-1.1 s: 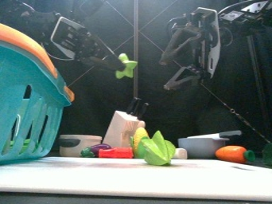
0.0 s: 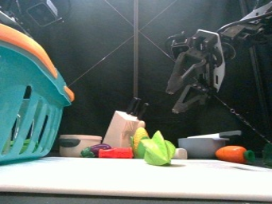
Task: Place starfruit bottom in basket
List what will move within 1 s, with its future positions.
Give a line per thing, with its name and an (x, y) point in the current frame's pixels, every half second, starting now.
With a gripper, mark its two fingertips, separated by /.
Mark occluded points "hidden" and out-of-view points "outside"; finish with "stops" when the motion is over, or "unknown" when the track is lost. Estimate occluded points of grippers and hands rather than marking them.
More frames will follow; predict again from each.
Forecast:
left gripper: (36, 77)/(37, 81) (22, 92)/(33, 96) (27, 88)/(42, 95)
right gripper: (168, 92)/(175, 112) (166, 97)/(173, 115) (166, 103)/(173, 119)

